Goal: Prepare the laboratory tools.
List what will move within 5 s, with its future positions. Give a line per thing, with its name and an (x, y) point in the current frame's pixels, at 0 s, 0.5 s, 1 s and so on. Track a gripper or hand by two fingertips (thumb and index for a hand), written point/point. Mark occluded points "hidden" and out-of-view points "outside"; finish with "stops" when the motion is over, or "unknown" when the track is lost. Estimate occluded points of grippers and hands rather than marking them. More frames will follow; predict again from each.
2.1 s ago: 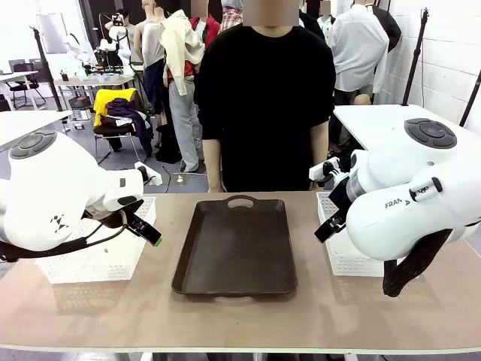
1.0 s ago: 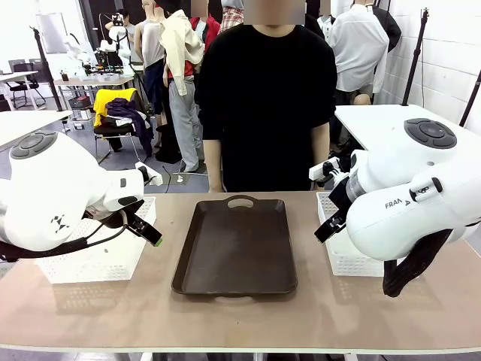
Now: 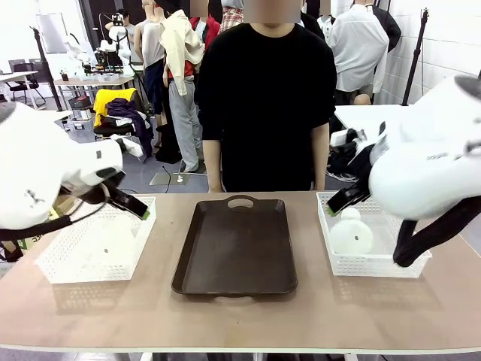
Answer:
hand on the left: (224, 202)/(219, 211) (224, 202)/(219, 211) (224, 202)/(218, 211) (221, 202)/(216, 212) (214, 204)/(208, 213) (205, 205)/(199, 215) (197, 206)/(191, 216) (197, 207)/(191, 217) (197, 207)/(191, 217) (201, 206)/(195, 215) (204, 204)/(198, 214)
hand on the right: (312, 199)/(316, 209) (312, 199)/(316, 209) (311, 199)/(316, 209) (311, 198)/(316, 208) (309, 188)/(314, 198) (298, 170)/(304, 178) (293, 158)/(299, 164) (305, 164)/(317, 171) (316, 169)/(332, 177) (317, 169)/(335, 182) (318, 170)/(338, 188)
robot's left gripper: (148, 217)/(122, 206) (104, 196)/(82, 192) (86, 197)/(70, 194) (86, 198)/(71, 195) (87, 195)/(73, 192) (77, 181)/(74, 191) (79, 181)/(76, 196) stops
robot's right gripper: (359, 200)/(330, 213) (395, 190)/(372, 194) (403, 193)/(386, 192) (399, 195)/(383, 194) (398, 197)/(382, 196) (398, 198)/(392, 190) (400, 199)/(396, 190) stops

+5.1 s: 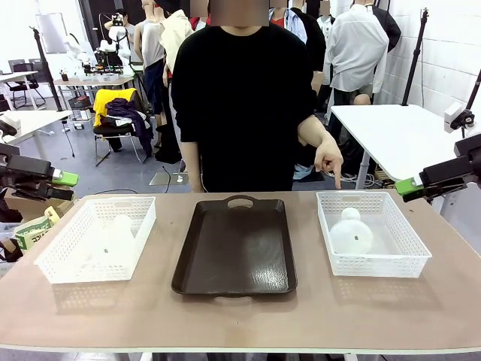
hand on the left: (205, 204)/(199, 214) (209, 202)/(203, 212) (212, 201)/(206, 211) (213, 200)/(207, 211) stops
hand on the right: (318, 170)/(338, 189) (317, 169)/(338, 188) (316, 167)/(335, 186) (316, 167)/(334, 186) (317, 167)/(335, 185) (316, 166)/(335, 184) (314, 165)/(332, 183) (315, 165)/(332, 183) (312, 165)/(327, 179) (304, 165)/(313, 171) (303, 189)/(309, 196)
robot's right gripper: (402, 200)/(396, 190) (395, 181)/(369, 169) (386, 192)/(351, 182) (378, 191)/(344, 182) (382, 192)/(347, 183) (375, 205)/(339, 200) (365, 207)/(332, 200) (371, 219)/(339, 212) (371, 223)/(340, 216) stops

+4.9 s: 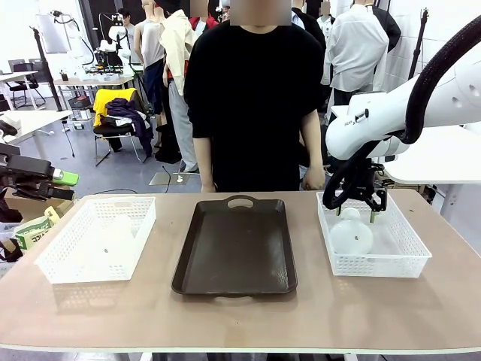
translucent white plastic flask: (351, 234) (351, 234) (351, 234) (351, 234) (351, 234) (351, 234) (352, 233) (353, 232) (355, 228) (361, 214) (370, 213)
hand on the right: (304, 187)/(310, 194) (302, 194)/(307, 204) (299, 195)/(304, 205) (300, 195)/(304, 205) (301, 195)/(305, 205) (301, 195)/(306, 205) (302, 195)/(306, 205) (303, 195)/(307, 205) stops
robot's right gripper: (371, 223)/(340, 216) (371, 223)/(339, 216) (368, 222)/(337, 217) (368, 222)/(336, 218) (367, 223)/(335, 220) (365, 225)/(334, 222) (360, 229)/(342, 227) (357, 230)/(349, 229) (358, 229)/(351, 229) (370, 209)/(362, 208) (379, 211)/(370, 210)

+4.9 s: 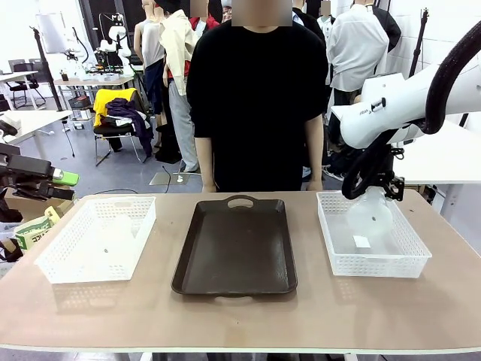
hand on the left: (217, 200)/(211, 211) (215, 197)/(209, 208) (210, 196)/(205, 207) (204, 198)/(199, 209) (202, 199)/(197, 210) (201, 200)/(196, 210) (205, 194)/(199, 205) (211, 183)/(204, 195) (218, 172)/(210, 185) (222, 169)/(213, 185) (224, 172)/(214, 191)
hand on the right: (307, 195)/(311, 205) (303, 195)/(308, 206) (298, 197)/(302, 208) (293, 198)/(297, 208) (291, 198)/(296, 209) stops

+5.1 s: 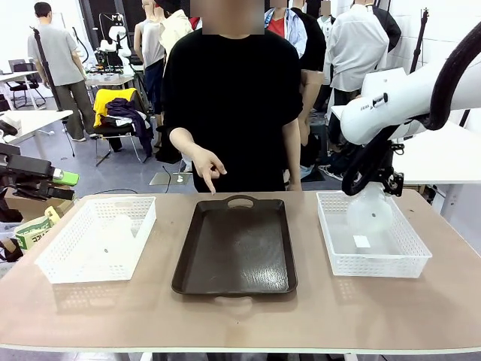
translucent white plastic flask: (370, 209) (343, 174) (295, 184) (266, 200) (255, 214) stops
hand on the left: (225, 173)/(214, 193) (226, 170)/(215, 190) (222, 169)/(209, 189) (201, 177)/(186, 177) (182, 179)/(152, 171) (184, 178)/(154, 167) (183, 183)/(153, 168) (181, 185)/(151, 167) (180, 184)/(150, 164) (185, 181)/(156, 152) (186, 182)/(156, 152)
robot's right gripper: (376, 203)/(368, 202) (342, 164)/(334, 164) (285, 169)/(277, 171) (252, 189)/(245, 192) (241, 208)/(235, 211) stops

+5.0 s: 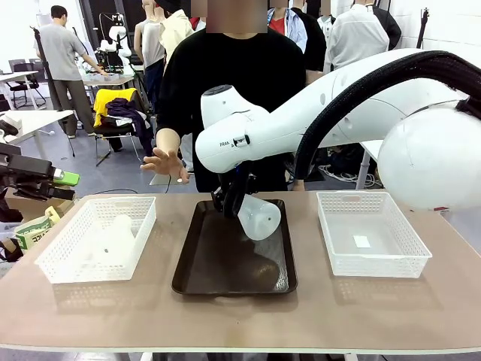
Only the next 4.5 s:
translucent white plastic flask: (254, 215) (254, 215) (254, 215) (254, 215) (254, 215) (254, 215) (253, 214) (251, 206) (249, 197) (241, 191)
hand on the left: (186, 182)/(156, 152) (186, 182)/(158, 153) (172, 193)/(171, 177) (160, 200)/(180, 197) (157, 195)/(174, 203) (170, 195)/(169, 205) (170, 193)/(170, 203) (166, 186)/(184, 191) (178, 172)/(190, 177) (189, 192)/(186, 201)
robot's right gripper: (242, 209)/(235, 212) (242, 209)/(235, 212) (242, 209)/(235, 212) (242, 209)/(235, 212) (242, 209)/(235, 212) (242, 209)/(235, 212) (242, 209)/(235, 212) (232, 195)/(226, 198) (224, 186)/(219, 189) (206, 173)/(202, 176)

